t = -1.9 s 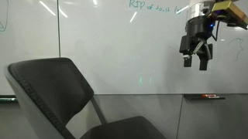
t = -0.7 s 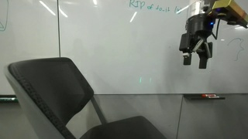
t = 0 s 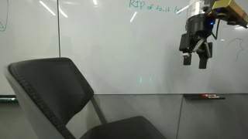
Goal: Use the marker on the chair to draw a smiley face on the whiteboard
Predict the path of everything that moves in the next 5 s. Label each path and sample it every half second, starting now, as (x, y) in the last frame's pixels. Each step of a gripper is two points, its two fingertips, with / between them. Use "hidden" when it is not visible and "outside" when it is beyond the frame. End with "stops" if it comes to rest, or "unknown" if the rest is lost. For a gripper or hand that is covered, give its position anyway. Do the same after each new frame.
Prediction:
gripper: (202, 69)/(188, 66) (201, 73)/(187, 70) (193, 78)/(180, 76) (190, 90)/(178, 90) (185, 105)/(178, 105) (184, 120)/(184, 123) (181, 131)/(185, 136) (170, 137)/outside outside outside outside

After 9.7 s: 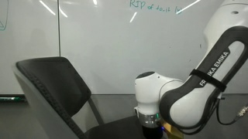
white marker with purple cap: hidden hidden (152, 124) (155, 107) (157, 91) (156, 80) (156, 71) (160, 65) (161, 63) (158, 62) (158, 60)
gripper: outside outside (154, 126)/(153, 129) (160, 105)/(158, 107) (160, 92)/(158, 94) (159, 82)/(156, 83) (158, 72)/(155, 73) (163, 67)/(161, 68) (163, 64)/(161, 65) (160, 64)/(158, 65) (160, 63)/(157, 63)

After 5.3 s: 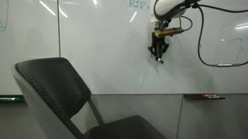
white marker with purple cap: (158, 58) (160, 55) (166, 51) (178, 49) (185, 59) (183, 66) (178, 64) (173, 64) (168, 63) (166, 62) (166, 60)
gripper: (160, 60)/(158, 61) (161, 58)/(158, 58) (166, 51)/(163, 52) (183, 49)/(179, 49) (191, 63)/(188, 63) (184, 72)/(181, 73) (182, 65)/(179, 65) (177, 64)/(175, 65) (170, 66)/(168, 66) (168, 64)/(166, 65) (168, 62)/(166, 63)

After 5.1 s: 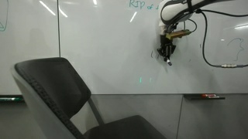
white marker with purple cap: (166, 59) (172, 57) (192, 51) (203, 58) (194, 69) (178, 80) (166, 83) (157, 83) (155, 80) (156, 76) (158, 71)
gripper: (168, 61)/(166, 61) (172, 57)/(169, 58) (195, 54)/(192, 54) (211, 59)/(207, 59) (193, 75)/(191, 75) (178, 82)/(175, 83) (166, 85)/(164, 85) (157, 85)/(155, 85) (151, 81)/(149, 82) (156, 78)/(154, 79) (160, 72)/(158, 73)

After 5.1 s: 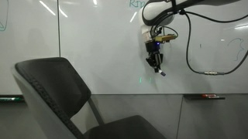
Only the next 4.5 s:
white marker with purple cap: (159, 70) (155, 71) (152, 72) (150, 71) (150, 72) (150, 74) (151, 75) (154, 76) (159, 76) (163, 74)
gripper: (159, 71)/(158, 72) (156, 73)/(154, 74) (153, 73)/(151, 74) (151, 72)/(149, 73) (151, 73)/(149, 74) (151, 75)/(149, 76) (152, 76)/(150, 77) (155, 77)/(153, 78) (160, 77)/(158, 78) (164, 75)/(162, 75)

